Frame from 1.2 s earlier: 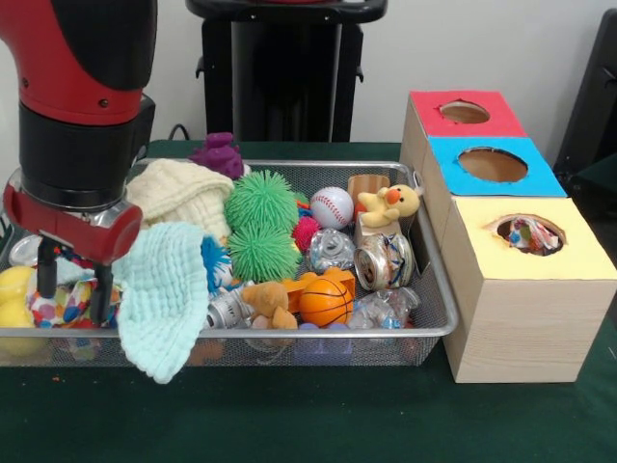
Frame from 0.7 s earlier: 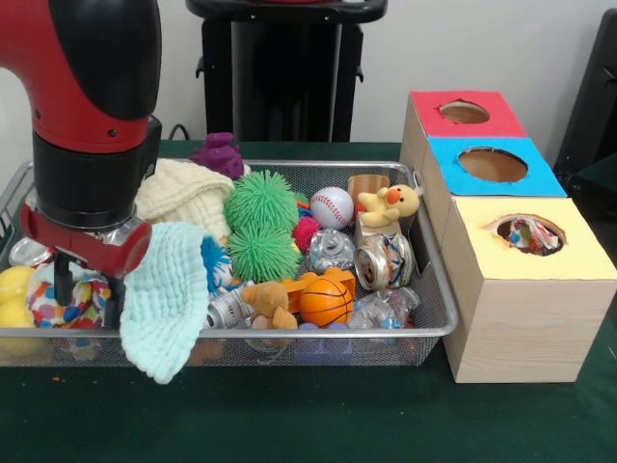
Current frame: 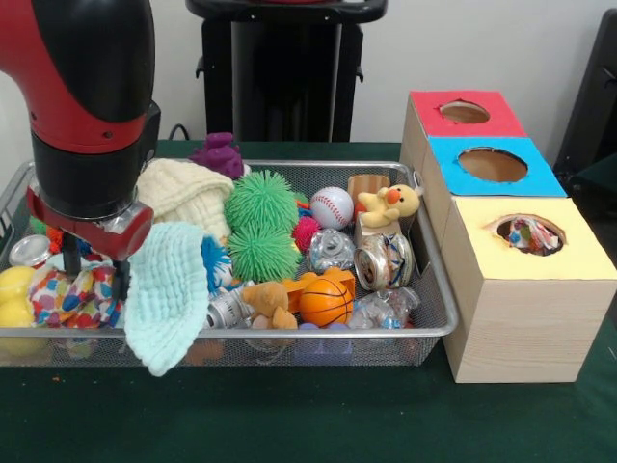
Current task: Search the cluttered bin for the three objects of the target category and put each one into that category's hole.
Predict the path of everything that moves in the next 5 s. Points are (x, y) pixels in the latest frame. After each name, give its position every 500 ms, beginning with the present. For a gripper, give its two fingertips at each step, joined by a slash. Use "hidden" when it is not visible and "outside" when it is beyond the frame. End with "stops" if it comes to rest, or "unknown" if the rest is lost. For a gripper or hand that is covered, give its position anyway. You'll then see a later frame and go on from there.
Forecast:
crumpled polka-dot paper: (74, 297) (77, 299) (78, 302) (78, 303) (76, 298) (78, 293) (83, 274) (73, 223) (100, 190) (182, 180) (287, 169)
gripper: (104, 295)/(69, 277) (67, 309)/(31, 290) (64, 322)/(30, 303) (65, 320)/(31, 302) (48, 301)/(48, 301) (51, 293)/(51, 293) (53, 269)/(53, 269) (28, 216)/(28, 216) (40, 172)/(40, 172) (139, 175)/(139, 175) (260, 162)/(260, 162)

